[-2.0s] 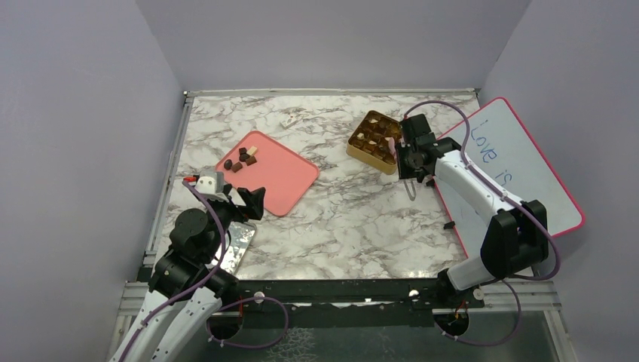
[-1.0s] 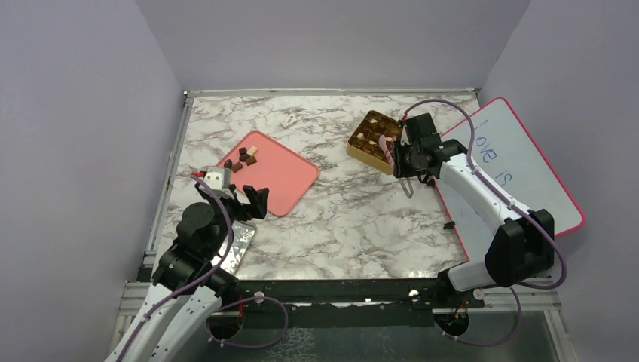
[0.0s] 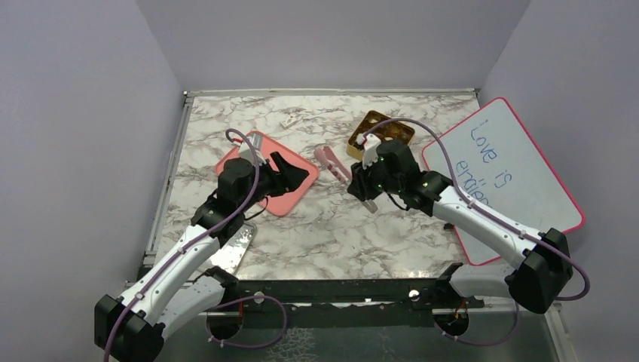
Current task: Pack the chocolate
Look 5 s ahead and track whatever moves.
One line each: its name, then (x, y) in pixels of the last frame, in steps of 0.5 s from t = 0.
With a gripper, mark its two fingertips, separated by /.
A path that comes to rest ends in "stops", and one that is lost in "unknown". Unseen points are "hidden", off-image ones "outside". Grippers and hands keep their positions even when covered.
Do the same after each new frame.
pink-tipped tongs: (343, 176) (326, 193) (323, 184) (313, 177) (309, 176) (296, 172) (282, 175) (270, 169) stops
robot's left gripper: (293, 174)/(308, 171) (293, 165)/(306, 159) (280, 178)/(297, 174) (271, 173)/(293, 168) (265, 177)/(290, 172) (241, 176)/(269, 174) (217, 182)/(246, 178) (211, 183)/(241, 178) stops
robot's right gripper: (348, 189)/(355, 185) (330, 202)/(336, 196) (331, 196)/(337, 190) (319, 188)/(324, 182) (316, 185)/(321, 179) (300, 173)/(307, 166) (283, 179)/(289, 172) (271, 174)/(277, 167) stops

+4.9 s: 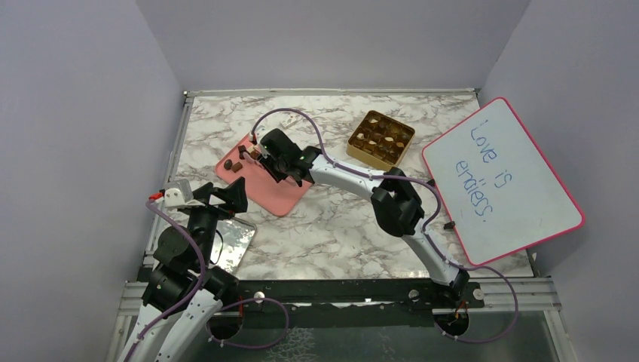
pink-tipped tongs: (272, 168) (276, 169) (283, 168) (284, 167) (281, 166) (281, 165) (282, 165) (283, 165) (287, 167) (294, 168) (297, 169)
brown rectangular chocolate: (254, 156) (258, 155) (265, 154) (268, 152) (267, 151) hidden hidden hidden hidden (272, 178) (272, 180)
robot's right gripper: (272, 174)/(278, 169) (279, 180)/(284, 175) (290, 181)/(295, 175) (287, 171)/(293, 165) (281, 173)/(288, 168) (281, 170)/(288, 166) (282, 171)/(289, 166) (283, 172)/(289, 168) (288, 177)/(292, 173) (298, 179)/(302, 176) (302, 179)/(307, 174)

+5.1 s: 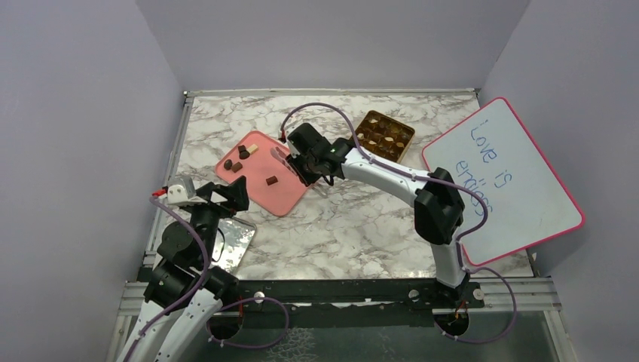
pink-tipped tongs: (297, 169) (308, 180) (312, 189) (309, 190) (301, 190) (293, 186) (287, 184) (286, 183) (290, 186) (324, 174) (363, 157)
brown rectangular chocolate: (272, 180) (272, 180) hidden hidden (272, 180) (271, 180) (270, 178) (269, 178) (273, 180) (305, 163) (350, 144)
robot's left gripper: (213, 181)/(243, 176) (243, 186)/(270, 177) (262, 166)/(289, 158) (256, 183)/(284, 176) (236, 176)/(266, 170) (228, 179)/(259, 175) (228, 179)/(259, 175) (220, 178)/(252, 173) stops
robot's right gripper: (302, 180)/(307, 176) (315, 192)/(319, 187) (310, 193)/(314, 188) (313, 191)/(317, 185) (307, 194)/(311, 188) (297, 189)/(303, 181) (291, 189)/(296, 182) (286, 186)/(289, 181) (293, 188)/(296, 185) (325, 175)/(328, 172) (367, 158)/(371, 156)

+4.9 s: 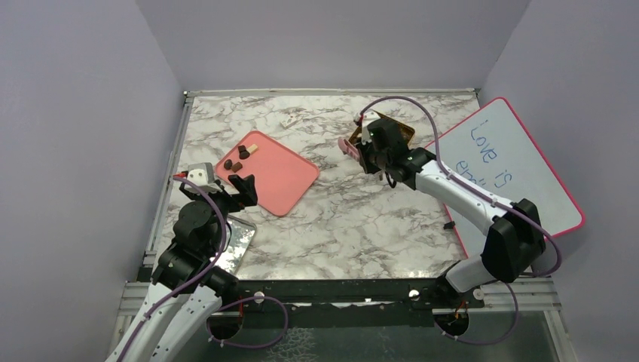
pink-tipped tongs: (360, 159) (372, 151) (371, 153) (371, 151) (361, 153) (330, 155) (299, 159) (275, 167) (261, 173) (255, 175) (257, 177)
brown rectangular chocolate: (347, 146) (360, 138) (360, 140) (360, 140) hidden hidden hidden (360, 141) stops
robot's left gripper: (219, 179)/(251, 175) (221, 179)/(252, 175) (221, 179)/(253, 175) (221, 179)/(253, 175) (220, 179)/(252, 175) (216, 178)/(248, 174) (208, 179)/(240, 174) (198, 182)/(229, 175) stops
robot's right gripper: (361, 161)/(366, 159) (373, 154)/(378, 152) (372, 155)/(379, 153) (370, 154)/(378, 151) (359, 156)/(366, 154) (334, 155)/(341, 152) (301, 167)/(306, 162) (277, 170)/(282, 165) (261, 176)/(266, 170) (256, 181)/(261, 173) (259, 180)/(263, 174)

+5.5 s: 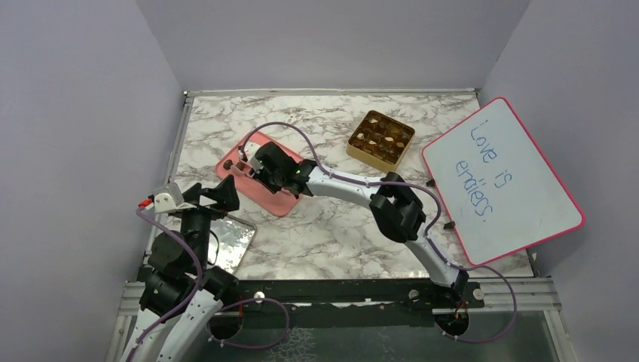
pink-tipped tongs: (259, 178) (296, 190) (336, 171) (367, 156) (374, 158) (375, 162) (375, 163) (375, 164) (354, 161) (314, 164) (297, 162)
brown square chocolate: (240, 165) (276, 174) (321, 151) (358, 136) (366, 139) (366, 143) (366, 145) (366, 146) hidden hidden hidden
robot's left gripper: (199, 182)/(230, 175) (203, 181)/(233, 175) (226, 178)/(257, 176) (228, 179)/(259, 179) (229, 179)/(260, 179) (228, 180)/(259, 180) (229, 180)/(260, 180) (226, 180)/(257, 180) (212, 182)/(244, 179) (209, 182)/(241, 179) (199, 185)/(231, 179)
robot's right gripper: (265, 184)/(268, 179) (302, 194)/(306, 190) (340, 177)/(345, 173) (375, 157)/(382, 156) (375, 162)/(383, 161) (376, 168)/(385, 167) (379, 168)/(389, 166) (377, 167)/(385, 165) (356, 164)/(363, 160) (318, 169)/(324, 164) (278, 164)/(283, 158)

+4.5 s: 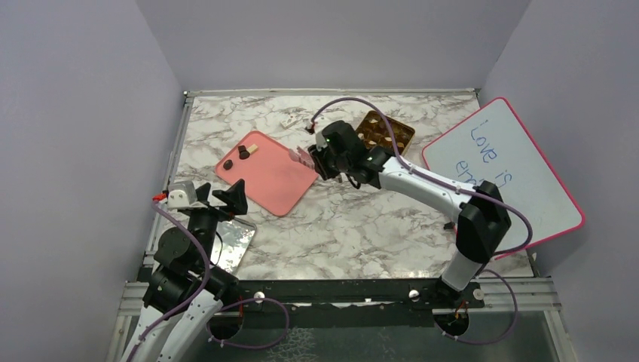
pink-tipped tongs: (313, 164) (297, 162) (280, 160) (270, 159) (271, 160) (271, 160) (275, 163) (285, 166) (303, 165) (350, 157) (381, 164)
tan chocolate: (253, 149) (253, 149) (253, 149) (253, 149) (253, 148) (253, 148) (257, 150) (268, 153) (289, 152) (338, 140) (371, 144)
robot's right gripper: (316, 169)/(323, 164) (278, 163)/(283, 158) (272, 162)/(278, 155) (269, 161)/(275, 154) (272, 165)/(277, 159) (273, 164)/(277, 160) (280, 171)/(284, 167) (290, 176)/(294, 172) (311, 173)/(315, 169) (357, 166)/(362, 163) (387, 173)/(392, 172)

